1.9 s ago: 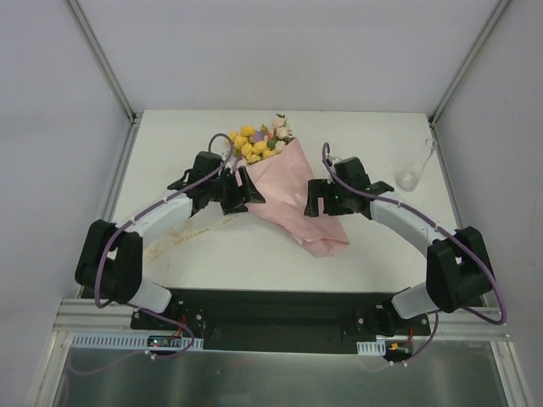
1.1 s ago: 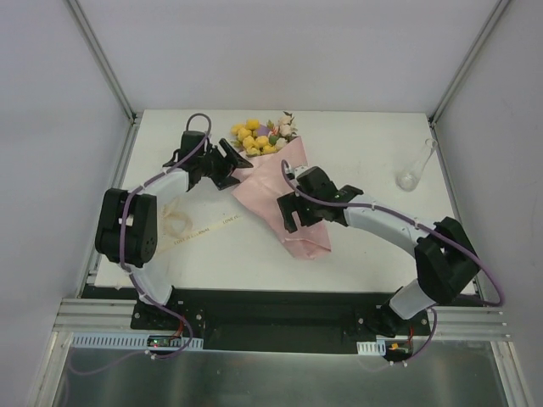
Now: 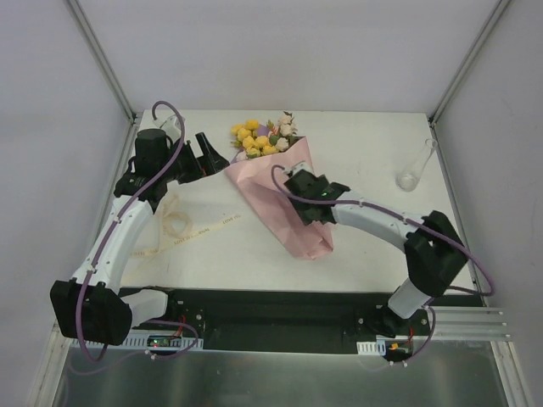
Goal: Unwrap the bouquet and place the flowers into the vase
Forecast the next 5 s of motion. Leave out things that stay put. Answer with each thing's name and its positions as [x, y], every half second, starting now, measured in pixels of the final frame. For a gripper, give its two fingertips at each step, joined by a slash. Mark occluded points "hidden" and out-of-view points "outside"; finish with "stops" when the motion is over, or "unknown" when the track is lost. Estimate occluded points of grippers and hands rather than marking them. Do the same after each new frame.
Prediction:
pink and purple wrapping paper: [282, 195] [294, 192] [291, 193] [290, 194] [288, 196] [287, 197] [285, 199] [283, 201] [282, 203] [282, 203] [285, 210]
robot's left gripper: [204, 169]/[228, 162] [205, 170]/[228, 163] [206, 172]/[230, 165] [208, 174]/[231, 167] [212, 175]/[234, 168] [184, 167]/[212, 161] [198, 166]/[224, 163] [214, 179]/[235, 172] [218, 183]/[238, 175] [267, 220]/[284, 218] [298, 255]/[312, 260]
robot's right gripper: [312, 214]/[330, 204] [337, 207]/[367, 201] [330, 206]/[360, 200] [314, 202]/[343, 193] [296, 210]/[320, 205] [226, 243]/[242, 229] [261, 199]/[287, 192] [299, 232]/[324, 218] [320, 271]/[348, 256] [320, 187]/[351, 185] [331, 215]/[361, 214]

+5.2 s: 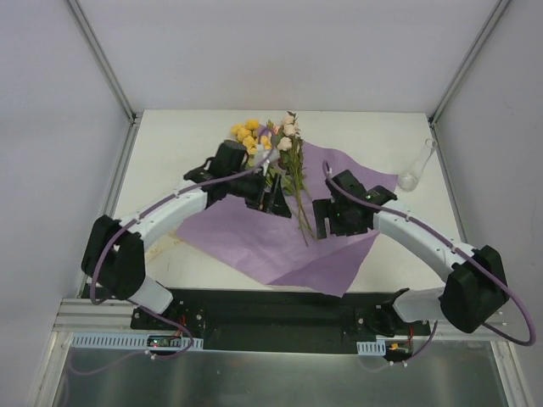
cream rose stem: [294, 165] [294, 165] [294, 165] [294, 165] [294, 165] [314, 167] [308, 131] [308, 113] [320, 127] [323, 130] [340, 122]
robot's left gripper: [278, 212]/[293, 215] [261, 200]/[275, 195] [296, 187]/[303, 187] [296, 200]/[303, 200] [300, 205]/[305, 206] [303, 212]/[304, 212] [301, 178]/[302, 178] [283, 193]/[284, 194] [293, 201]/[294, 202] [298, 206]/[299, 207] [287, 198]/[304, 212]
robot's right gripper: [320, 237]/[346, 233] [322, 262]/[338, 260] [342, 232]/[359, 231] [341, 239]/[360, 238] [341, 241]/[359, 240] [341, 242]/[359, 241] [336, 232]/[353, 231] [307, 185]/[327, 180] [301, 183]/[311, 180] [302, 177]/[309, 176] [320, 171]/[320, 171]

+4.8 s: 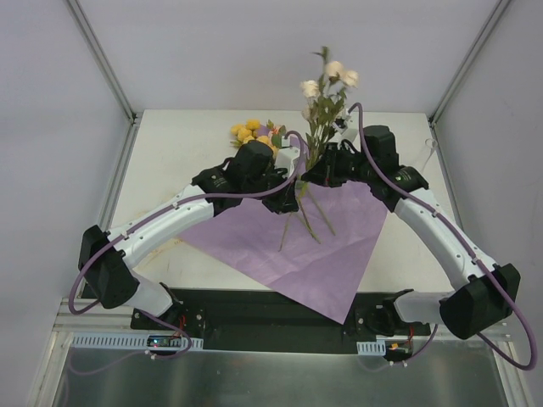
cream rose stem: [322, 129] [381, 99] [457, 57] [478, 39] [473, 44] [460, 67] [453, 86] [452, 95] stops
robot's left gripper: [298, 207]/[299, 208] [277, 188]/[299, 204] [274, 185]/[297, 201] [274, 185]/[297, 201] [273, 184]/[296, 199] [272, 184]/[295, 199] [271, 184]/[295, 199] [272, 185]/[295, 200] [268, 182]/[292, 196] [265, 196]/[279, 193] [284, 194]/[291, 190]
robot's right gripper: [304, 177]/[304, 177] [395, 130]/[395, 130] [476, 91]/[477, 91] [465, 83]/[465, 83] [460, 85]/[460, 85] [447, 116]/[447, 116] [437, 128]/[441, 130] [427, 134]/[445, 139] [433, 149]/[464, 165] [345, 192]/[377, 191] [343, 203]/[375, 201]

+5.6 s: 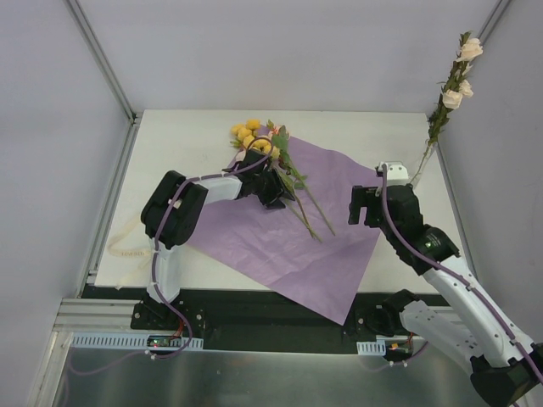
pale pink peony stem: [270, 184] [271, 183] [274, 181] [275, 179] [278, 178] [280, 176] [280, 170] [282, 154] [297, 148] [322, 156] [319, 154]
yellow flower stem: [269, 165] [270, 165] [271, 163] [272, 163] [273, 162] [276, 160] [282, 158] [279, 160] [277, 164] stops
robot's left gripper: [286, 205]/[294, 199] [285, 199]/[289, 196] [286, 195]/[288, 193] [288, 196]/[292, 192] [291, 193]/[297, 187] [296, 189]/[297, 189] [290, 189]/[291, 188] [288, 177]/[288, 177] [292, 171]/[293, 171] [300, 200]/[300, 201] [297, 198]/[298, 199]
robot's right gripper: [351, 205]/[383, 204] [352, 208]/[384, 206] [353, 211]/[385, 210] [351, 213]/[382, 212] [349, 214]/[380, 213] [348, 215]/[379, 214] [344, 217]/[374, 216] [333, 218]/[362, 217] [320, 197]/[346, 187] [305, 191]/[323, 185] [299, 187]/[310, 185]

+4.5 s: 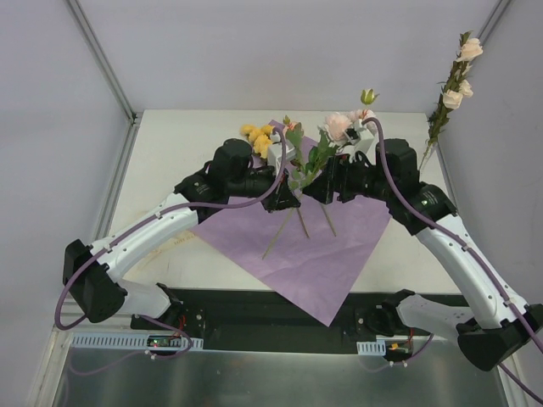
pale pink peony stem: [323, 157] [318, 154] [317, 153] [356, 124] [470, 85] [499, 70] [496, 63] [493, 57] [489, 66] [483, 77] [476, 86]
robot's left gripper: [300, 201]/[301, 201] [297, 198]/[297, 198] [297, 198]/[298, 199] [286, 186]/[299, 201] [276, 178]/[294, 193] [276, 179]/[294, 193] [272, 183]/[291, 197] stops
robot's right gripper: [304, 190]/[321, 185] [298, 187]/[309, 185] [295, 182]/[302, 181] [321, 169]/[322, 169] [472, 108]/[474, 108] [487, 93]/[488, 93] [476, 83]/[477, 83] [473, 82]/[474, 83] [466, 95]/[467, 95] [452, 110]/[453, 111] [451, 118]/[452, 118]

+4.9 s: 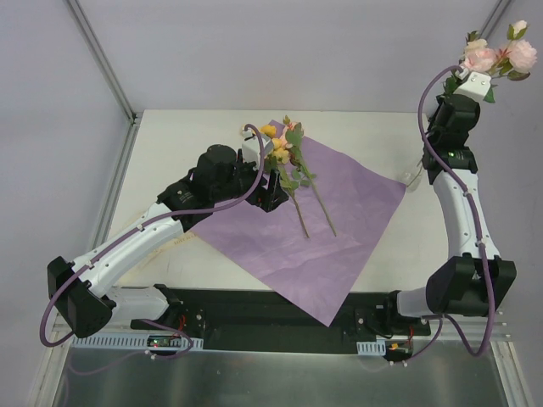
cream rose stem: [451, 98] [461, 100] [467, 104] [472, 107] stops
pale pink peony stem: [478, 85] [470, 92] [460, 104] [453, 112] stops
robot's left gripper: [268, 181]/[288, 196] [268, 181]/[288, 196] [268, 181]/[288, 196] [268, 181]/[288, 196] [269, 182]/[289, 196] [276, 192]/[295, 204] [300, 204]/[314, 207] [314, 199]/[324, 195] [312, 195]/[320, 192] [313, 188]/[317, 187] [313, 185]/[314, 184]
robot's right gripper: [452, 116]/[453, 116] [448, 121]/[449, 122] [439, 135]/[439, 135] [432, 137]/[439, 139] [430, 136]/[449, 142] [405, 166]/[431, 173] [365, 201]/[389, 206] [363, 210]/[387, 215] [363, 212]/[387, 217] [365, 214]/[390, 218] [365, 217]/[390, 221]

